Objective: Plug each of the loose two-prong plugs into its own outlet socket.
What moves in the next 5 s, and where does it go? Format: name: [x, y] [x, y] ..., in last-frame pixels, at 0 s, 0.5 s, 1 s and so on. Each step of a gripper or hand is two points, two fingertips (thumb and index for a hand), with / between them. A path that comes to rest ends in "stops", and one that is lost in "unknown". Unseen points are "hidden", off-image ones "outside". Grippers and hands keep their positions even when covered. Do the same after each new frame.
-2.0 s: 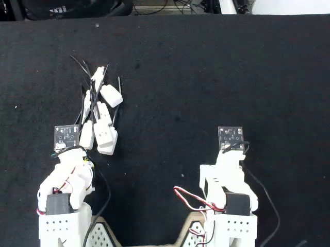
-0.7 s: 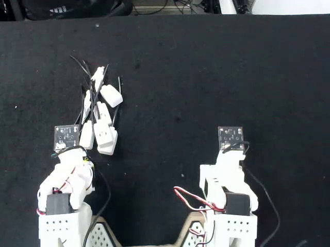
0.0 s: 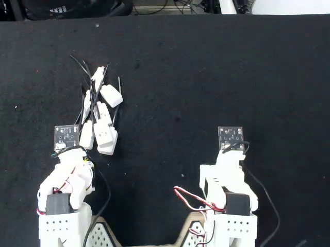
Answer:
white two-prong plug with cord: [88, 100] [88, 100] [88, 100] [88, 100] [88, 100] [88, 100] [88, 100] hidden hidden hidden [89, 94]
left gripper: [74, 153]/[80, 153] [74, 153]/[80, 153] [74, 153]/[80, 153] [74, 153]/[80, 153] [63, 148]/[71, 147] [37, 134]/[47, 131] [63, 133]/[78, 133] [88, 128]/[106, 129] [95, 127]/[114, 127] [98, 123]/[116, 124] [121, 141]/[138, 147]
right gripper: [219, 153]/[225, 153] [219, 153]/[225, 153] [219, 153]/[225, 153] [219, 153]/[225, 153] [217, 143]/[224, 143] [213, 120]/[219, 119] [204, 124]/[216, 120] [178, 123]/[188, 119] [174, 123]/[184, 119] [179, 121]/[189, 117] [198, 113]/[206, 112]

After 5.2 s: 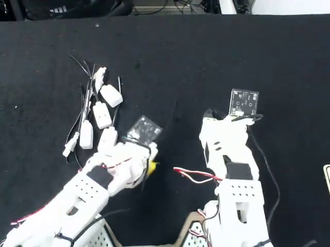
white outlet socket with cord: hidden hidden [141, 155] [141, 155] [141, 155] hidden hidden [150, 160] [154, 162] [163, 165] [165, 166]
left gripper: [135, 153]/[152, 164] [117, 142]/[134, 149] [100, 131]/[115, 134] [81, 120]/[96, 119] [107, 133]/[121, 135] [137, 151]/[148, 156] [150, 162]/[159, 167] [141, 151]/[151, 155] [141, 153]/[150, 157] [139, 150]/[150, 154] [86, 124]/[95, 121]
right gripper: [209, 109]/[217, 110] [209, 109]/[217, 110] [209, 109]/[217, 110] [209, 109]/[216, 110] [211, 109]/[217, 110] [212, 109]/[219, 110] [212, 109]/[219, 110] [212, 108]/[219, 109] [213, 108]/[219, 109] [213, 108]/[219, 109] [171, 133]/[182, 128]

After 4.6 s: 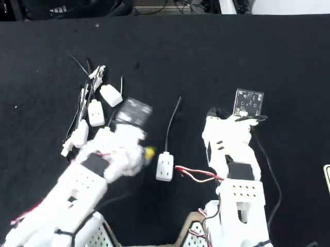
left gripper: [137, 148]/[150, 152] [73, 118]/[81, 113] [73, 118]/[80, 112] [73, 117]/[80, 112] [73, 117]/[80, 112] [69, 118]/[76, 112] [66, 118]/[73, 112] [66, 118]/[73, 112] [60, 119]/[67, 113] [53, 121]/[60, 115] [48, 122]/[55, 116]
right gripper: [213, 108]/[219, 109] [160, 139]/[173, 133] [159, 146]/[174, 140] [158, 155]/[176, 149] [159, 164]/[175, 158] [162, 167]/[171, 155] [162, 165]/[170, 150] [165, 171]/[173, 156] [164, 173]/[169, 157] [161, 174]/[164, 157] [163, 167]/[166, 152]

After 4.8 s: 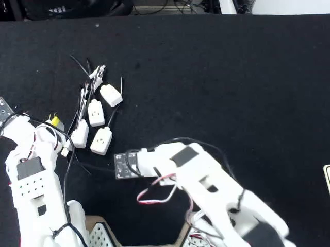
white outlet socket with cord: [80, 134] [80, 134] [80, 134] [80, 134] [80, 134] [78, 135] [74, 138] stops
white two-prong plug with cord: [69, 145] [68, 145] [68, 145] [68, 145] [68, 145] [67, 145] [59, 142] [59, 142] [56, 143] [55, 143] hidden
white two-prong plug with cord: [85, 94] [85, 94] [85, 94] [85, 94] [85, 94] [83, 94] [81, 93] [81, 93] [78, 94] stops
white two-prong plug with cord: [82, 110] [82, 110] [82, 110] [82, 110] [82, 110] [80, 111] [78, 111] stops
left gripper: [48, 122]/[55, 116] [47, 122]/[54, 115] [45, 121]/[53, 114] [46, 104]/[56, 100] [75, 97]/[84, 94] [74, 109]/[80, 106] [52, 104]/[59, 101] [46, 103]/[54, 100] [58, 114]/[64, 112] [53, 109]/[59, 107] [59, 92]/[67, 90]
right gripper: [160, 174]/[160, 157] [167, 157]/[174, 144] [174, 140]/[187, 130] [179, 135]/[194, 129] stops

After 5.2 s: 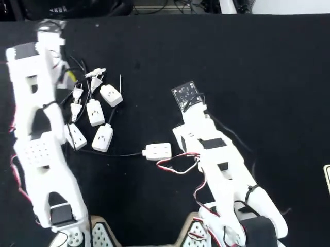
white two-prong plug with cord: [95, 73] [95, 73] [92, 70] [92, 70] [92, 70] [88, 67] [81, 63] [71, 63] [67, 73] [78, 68] [78, 69]
white two-prong plug with cord: [77, 95] [77, 95] [73, 95] [74, 95] hidden hidden hidden [69, 95] stops
left gripper: [65, 82]/[73, 80] [75, 80]/[84, 80] [65, 73]/[73, 72] [75, 74]/[84, 73] [76, 76]/[85, 77] [72, 74]/[79, 74] [68, 72]/[75, 71] [64, 70]/[71, 67] [58, 64]/[67, 61] [61, 74]/[73, 75] [68, 73]/[78, 65]
right gripper: [179, 137]/[194, 131] [179, 137]/[194, 131] [179, 137]/[194, 131] [179, 137]/[194, 131] [179, 137]/[194, 131] [179, 137]/[194, 131] [182, 137]/[197, 131] [189, 134]/[204, 129] [205, 127]/[220, 126] stops

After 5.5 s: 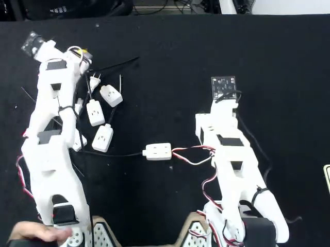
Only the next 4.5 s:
white two-prong plug with cord: [78, 69] [78, 69] [78, 69] hidden hidden hidden [82, 77] [141, 108] [181, 129] [181, 130]
left gripper: [75, 72]/[84, 55] [71, 75]/[75, 57] [73, 76]/[76, 60] [76, 77]/[80, 65] [67, 73]/[71, 65] [55, 66]/[60, 58] [79, 79]/[84, 74] [137, 108]/[146, 106] [176, 126]/[194, 125] [137, 117]/[156, 120]
right gripper: [206, 127]/[221, 126] [206, 127]/[221, 126] [206, 127]/[221, 126] [206, 127]/[221, 126] [206, 127]/[221, 126] [209, 127]/[224, 126] [225, 128]/[240, 129] [254, 132]/[268, 136] [270, 143]/[284, 147] [256, 148]/[271, 151]
human hand: [54, 246]/[70, 233] [52, 243]/[72, 223] [52, 244]/[78, 234] [27, 237]/[82, 238] [10, 243]/[68, 241] outside outside outside outside outside

